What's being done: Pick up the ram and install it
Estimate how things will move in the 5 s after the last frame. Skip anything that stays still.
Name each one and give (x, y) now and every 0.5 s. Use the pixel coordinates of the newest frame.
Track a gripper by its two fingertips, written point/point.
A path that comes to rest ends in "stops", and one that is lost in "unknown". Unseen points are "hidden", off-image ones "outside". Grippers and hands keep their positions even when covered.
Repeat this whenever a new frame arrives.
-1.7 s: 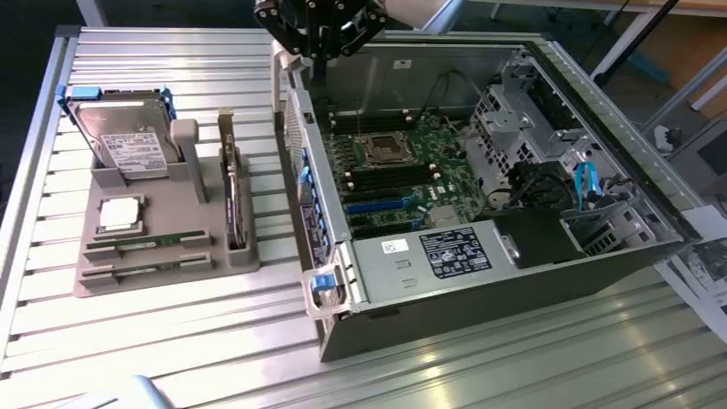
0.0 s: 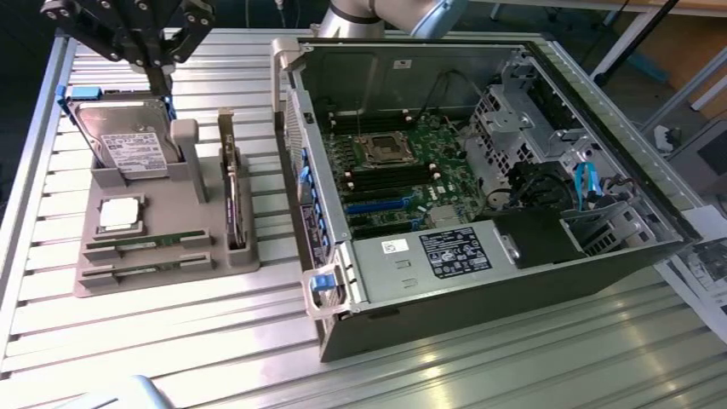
gripper: (156, 114)/(156, 114) (142, 114)/(141, 114) (141, 115)/(141, 115) (132, 127)/(132, 127) (122, 142)/(122, 142) (113, 156)/(112, 156) (103, 172)/(102, 172) stops

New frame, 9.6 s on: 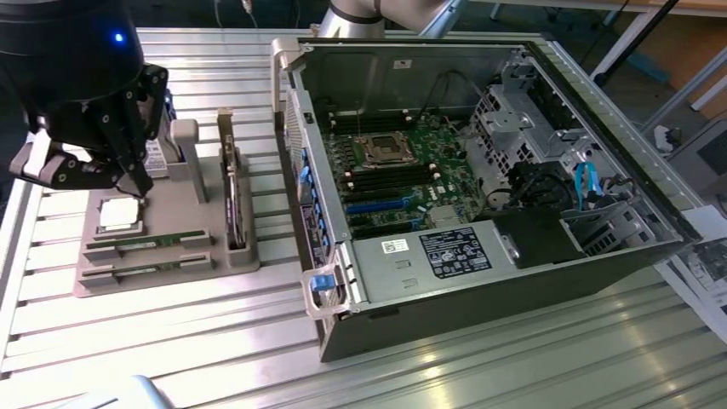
gripper: (97, 185)/(96, 186) (98, 187)/(97, 187) (98, 188)/(98, 189) (99, 190)/(99, 190) (99, 190)/(99, 191) (101, 189)/(98, 193) (106, 182)/(92, 199) (103, 186)/(89, 203) (104, 190)/(90, 207) (109, 197)/(96, 215) (113, 205)/(100, 222)

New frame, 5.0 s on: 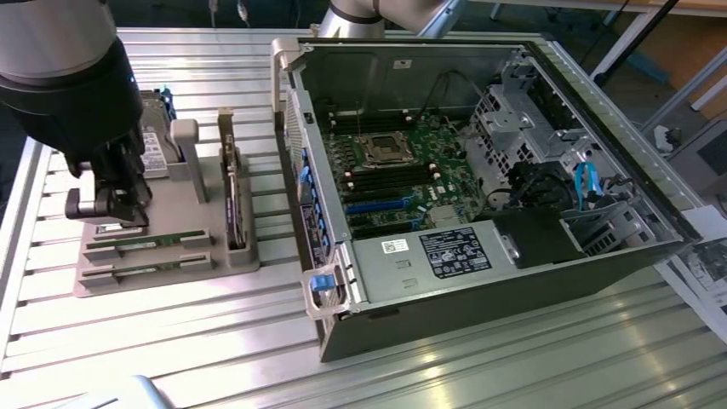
gripper: (113, 205)/(100, 222) (118, 212)/(106, 230) (122, 220)/(110, 237) (123, 226)/(112, 243) (124, 232)/(113, 249) (125, 237)/(114, 254) (126, 242)/(115, 259) (127, 249)/(117, 266) (128, 257)/(118, 274) (128, 264)/(118, 281) (130, 267)/(120, 284)

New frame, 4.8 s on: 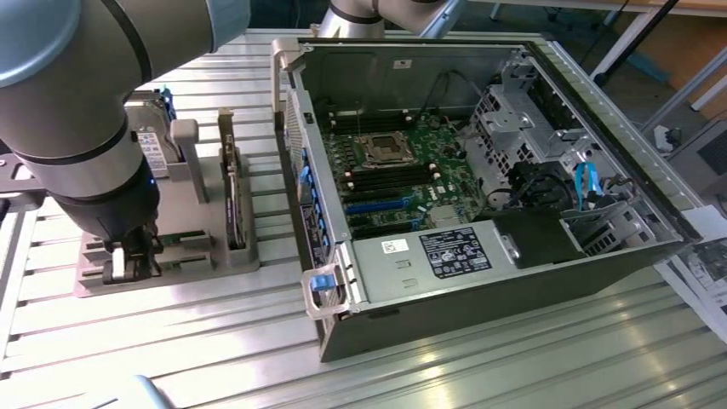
green RAM stick: (147, 268) (147, 268) (147, 268) (147, 268) (147, 268) (147, 268) (145, 266) (142, 262) (139, 257) (134, 252) (130, 246)
gripper: (129, 265)/(119, 282) (131, 269)/(121, 286) (131, 269)/(121, 286) (129, 273)/(123, 282) (127, 276)/(126, 278) (127, 276)/(126, 278) (126, 275)/(125, 276) (123, 270)/(122, 272) (118, 261)/(117, 263) (114, 254)/(113, 256) (110, 246)/(109, 248)

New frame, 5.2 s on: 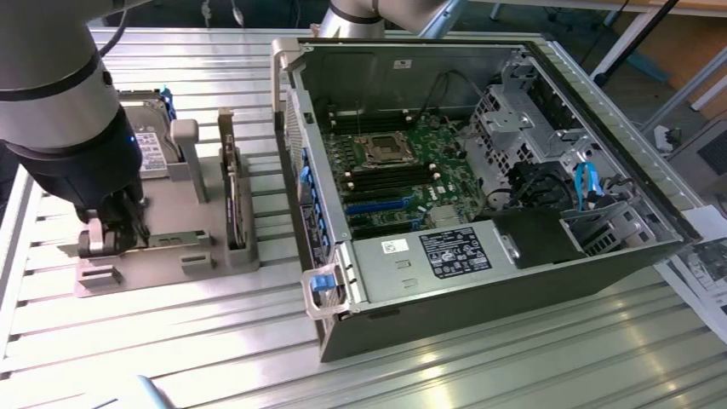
green RAM stick: (128, 244) (121, 234) (113, 223) (106, 213) (97, 202) (84, 184) (91, 176) (113, 173) (134, 171) (171, 168) (195, 166)
gripper: (109, 244)/(107, 246) (103, 234)/(102, 235) (95, 219)/(93, 221) (87, 205)/(86, 207) (78, 188)/(76, 190) (68, 170)/(66, 172) (64, 162)/(62, 164) (72, 162)/(71, 164) (106, 164)/(104, 166) (135, 166)/(134, 168) (171, 168)/(170, 170)

